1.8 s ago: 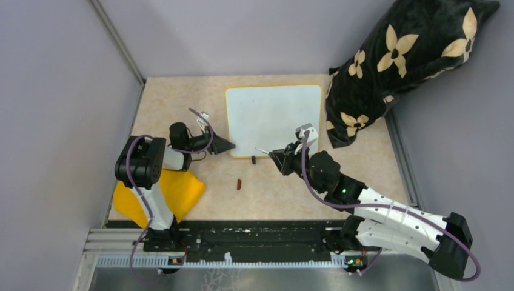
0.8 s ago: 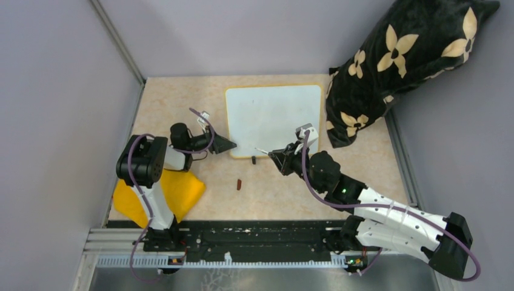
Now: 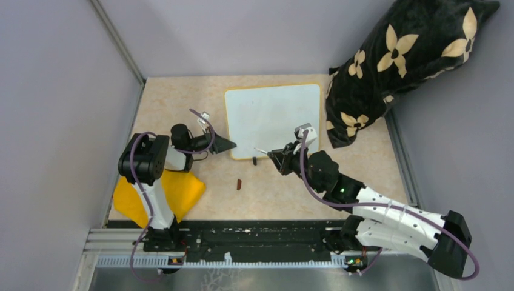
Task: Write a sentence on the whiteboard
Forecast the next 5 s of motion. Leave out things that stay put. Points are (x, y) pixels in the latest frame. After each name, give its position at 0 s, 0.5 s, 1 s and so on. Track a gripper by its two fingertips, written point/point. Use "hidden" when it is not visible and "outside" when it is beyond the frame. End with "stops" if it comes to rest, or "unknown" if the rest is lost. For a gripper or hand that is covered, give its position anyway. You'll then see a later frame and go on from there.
white marker pen: (267, 153) (269, 141) (258, 120) (251, 112) (250, 110) (251, 110) (254, 115) (259, 110) stops
robot's right gripper: (269, 152)/(271, 151) (272, 144)/(274, 143) (254, 114)/(257, 114) (250, 108)/(252, 108) (249, 108)/(251, 107) (250, 108)/(253, 107) (254, 113)/(256, 113) (257, 109)/(260, 108) (256, 108)/(258, 108) (253, 114)/(255, 114) (247, 123)/(249, 123)

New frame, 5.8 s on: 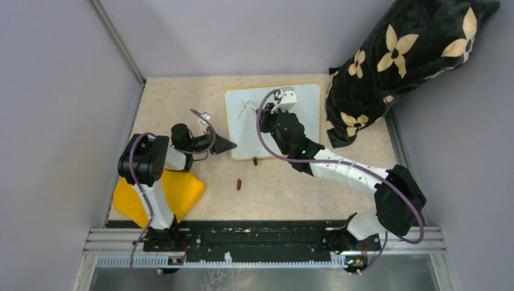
robot's right gripper: (258, 110)/(260, 110) (258, 114)/(260, 113) (257, 116)/(260, 116) (261, 118)/(263, 118) (261, 115)/(264, 115) (260, 112)/(262, 112) (258, 114)/(260, 113) (266, 107)/(268, 107) (265, 109)/(267, 109) (264, 111)/(266, 111) (266, 117)/(268, 117)

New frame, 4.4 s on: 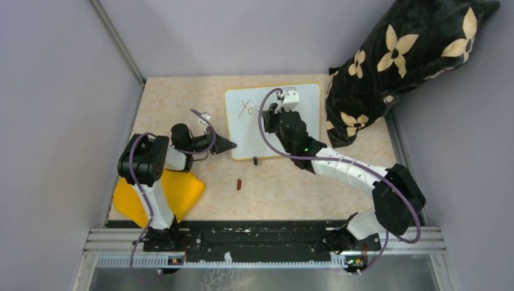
white marker pen: (267, 113) (268, 115) (270, 118) (271, 117) (270, 113) (273, 111) (279, 111) (284, 111) (281, 109) (281, 116) (288, 116)
robot's right gripper: (264, 111)/(266, 111) (266, 116)/(268, 115) (269, 118)/(271, 118) (271, 116)/(273, 116) (270, 110)/(272, 110) (274, 112)/(276, 112) (285, 109)/(287, 109) (283, 108)/(285, 108) (280, 106)/(282, 106) (279, 114)/(282, 114) (287, 116)/(289, 116)

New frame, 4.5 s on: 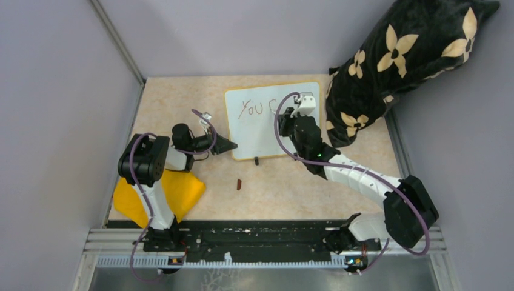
white marker pen: (281, 117) (289, 116) (294, 115) (292, 114) (289, 113) (290, 117) (292, 116) (292, 112) (292, 112) (293, 116) (296, 115)
robot's right gripper: (280, 115)/(282, 115) (287, 116)/(289, 116) (294, 115)/(296, 115) (291, 113)/(293, 113) (287, 112)/(290, 112) (288, 117)/(290, 117) (290, 116)/(292, 116) (291, 110)/(294, 110) (291, 111)/(293, 111) (293, 116)/(295, 116) (295, 114)/(298, 114)

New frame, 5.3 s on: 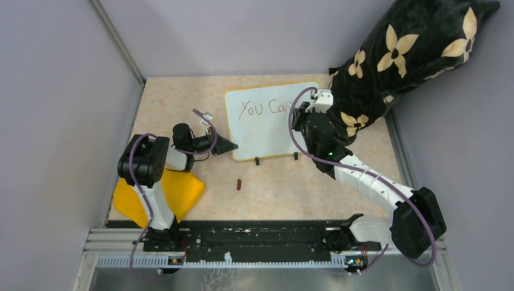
white marker pen: (297, 110) (296, 110) (298, 115) (297, 114) (297, 111) (299, 107) (300, 108) (302, 112) (299, 116) (286, 121) (274, 128)
robot's right gripper: (295, 109)/(298, 109) (295, 109)/(297, 109) (295, 113)/(297, 114) (296, 115)/(298, 115) (295, 111)/(297, 111) (297, 106)/(299, 107) (298, 106)/(300, 106) (301, 112)/(303, 112) (303, 113)/(305, 114) (275, 125)/(277, 124) (263, 139)/(265, 139)

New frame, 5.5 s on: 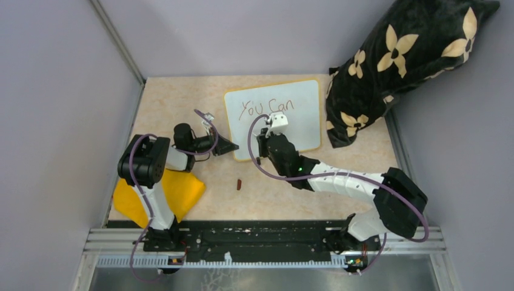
robot's right gripper: (258, 137)/(260, 136) (257, 136)/(259, 136) (257, 137)/(259, 136) (258, 141)/(260, 140) (259, 145)/(261, 145) (256, 143)/(259, 142) (253, 144)/(255, 143) (254, 146)/(256, 145) (256, 147)/(259, 146) (258, 144)/(260, 144) (262, 139)/(264, 139)

